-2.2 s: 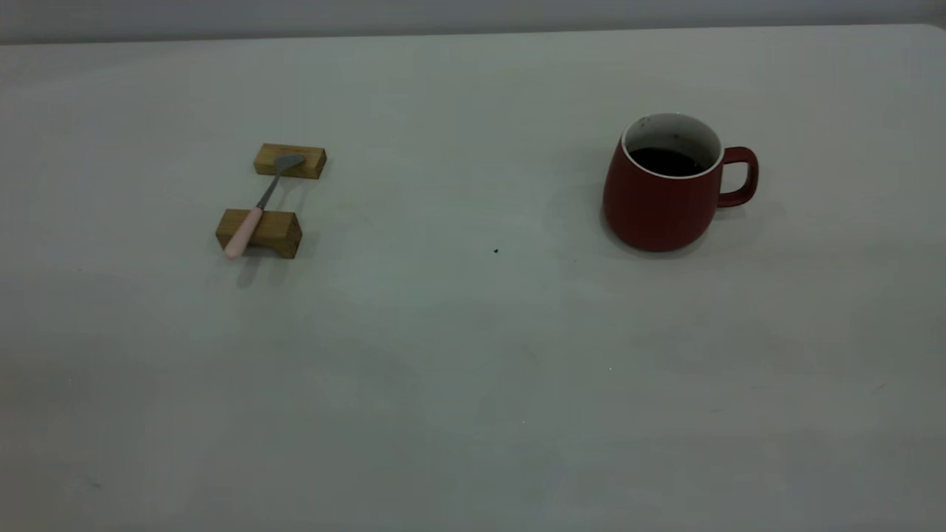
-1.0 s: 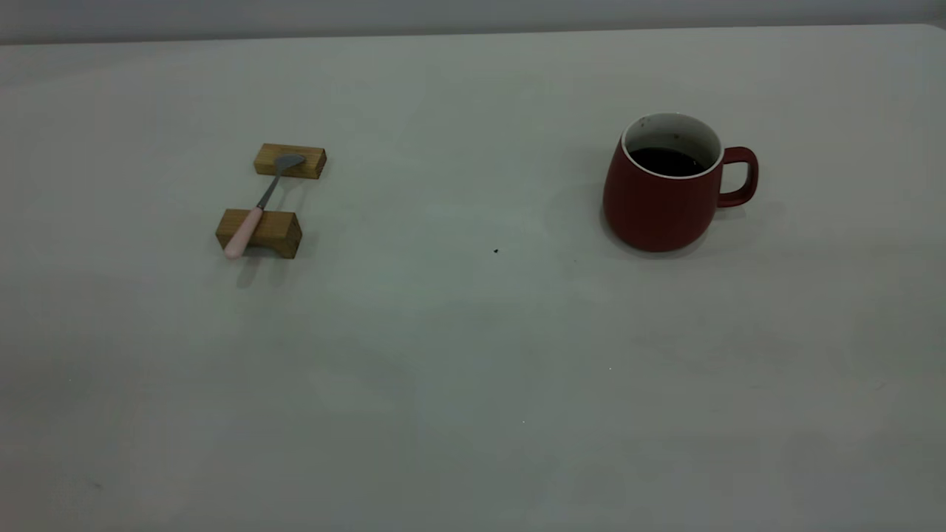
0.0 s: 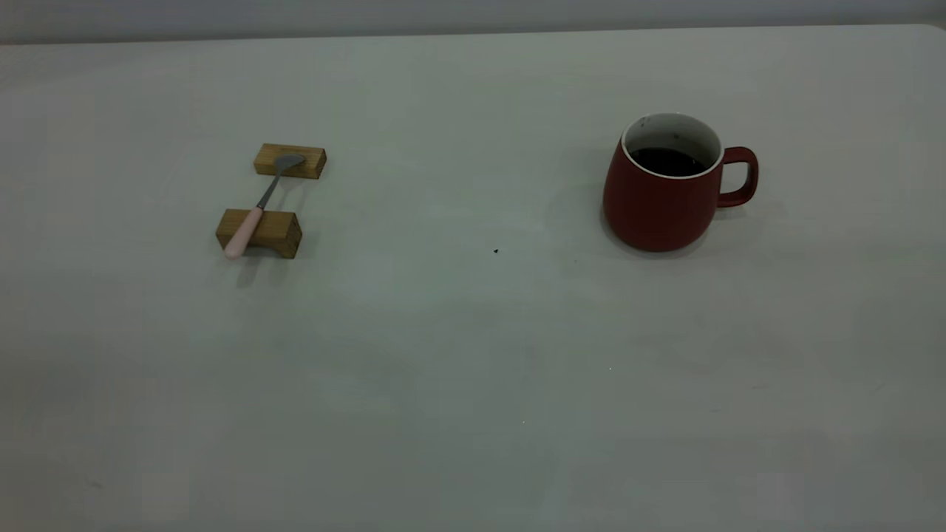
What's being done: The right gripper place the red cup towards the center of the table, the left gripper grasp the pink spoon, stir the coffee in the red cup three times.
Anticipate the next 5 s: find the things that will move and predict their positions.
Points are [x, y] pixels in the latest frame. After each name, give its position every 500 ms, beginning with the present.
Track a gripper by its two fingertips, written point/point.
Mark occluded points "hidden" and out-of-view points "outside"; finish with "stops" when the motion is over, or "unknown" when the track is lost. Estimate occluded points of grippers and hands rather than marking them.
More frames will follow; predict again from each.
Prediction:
red cup: [673, 182] [673, 182] [673, 182] [673, 182] [672, 182] [646, 186] [580, 196] [532, 203] [516, 206] [499, 208] [488, 210]
robot's right gripper: outside outside [918, 41]/outside [801, 165]/[815, 123] [750, 177]/[748, 125] [713, 201]/[708, 149] [630, 210]/[629, 158] [551, 220]/[557, 167] [524, 214]/[540, 166] outside outside

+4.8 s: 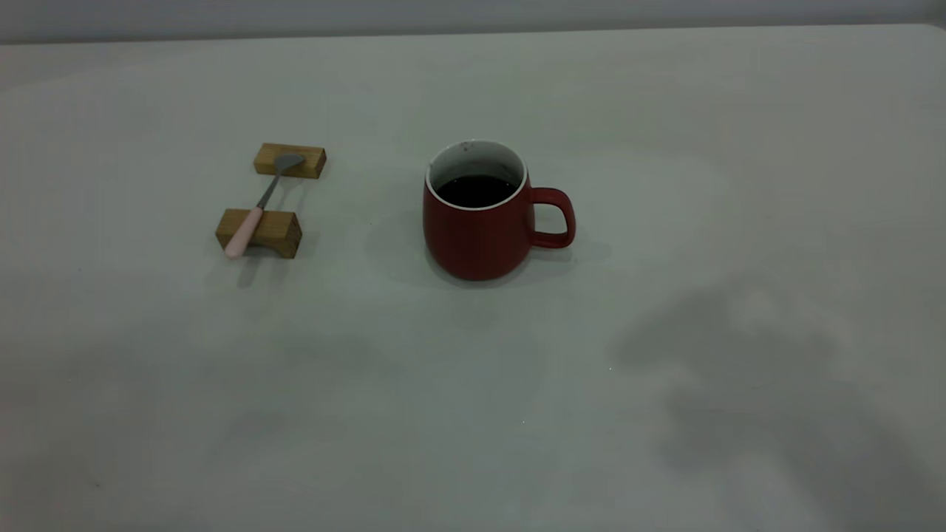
pink-handled spoon: [262, 205] [262, 205] [262, 205] [262, 205] [262, 205] [262, 205] [262, 205] [262, 205] [262, 205] [262, 205] [302, 170]
robot's left gripper: outside outside outside outside outside outside outside [36, 154]/[123, 156] [169, 222]/[239, 229] [216, 251]/[269, 258] [230, 241]/[248, 242]

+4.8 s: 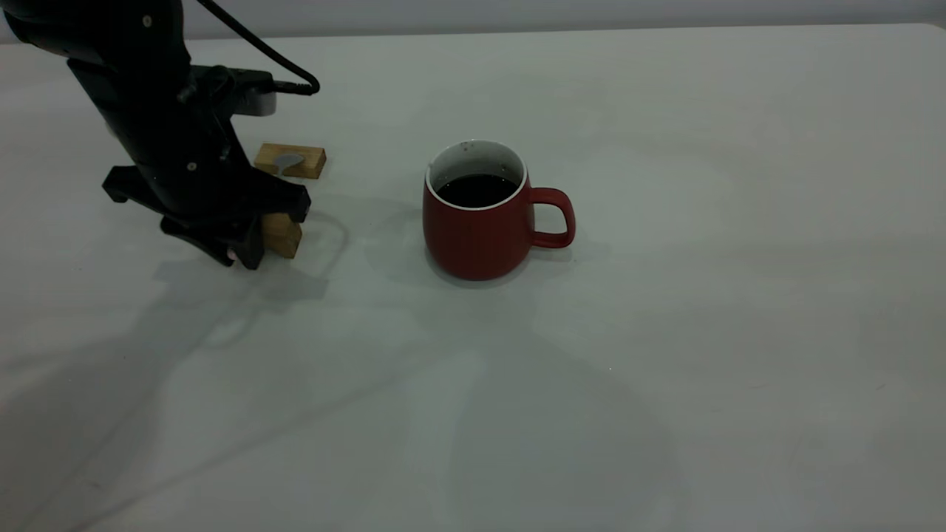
pink-handled spoon: [262, 205] [346, 131] [417, 79] [451, 101] [484, 124] [494, 143] [492, 156] [507, 156] [501, 166] [501, 164] [504, 172]
robot's left gripper: [234, 259]/[258, 262] [270, 157]/[290, 149] outside [537, 20]/[539, 6] [523, 97]/[524, 82] [547, 115]/[546, 103] [528, 106]/[528, 91] [519, 127]/[520, 114] [539, 131]/[542, 118] [532, 127]/[535, 112] [511, 128]/[516, 114]

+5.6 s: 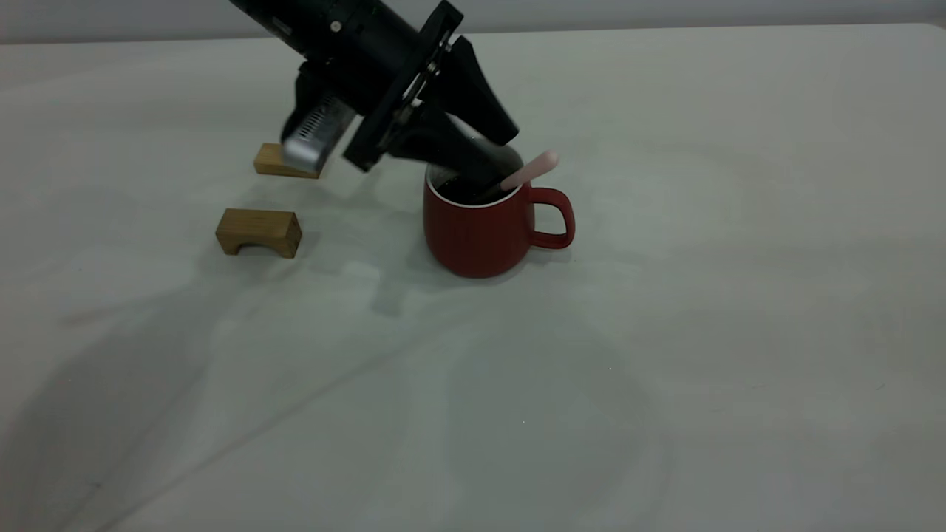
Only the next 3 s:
robot's left gripper: [494, 176]/[514, 136] outside outside outside outside outside outside

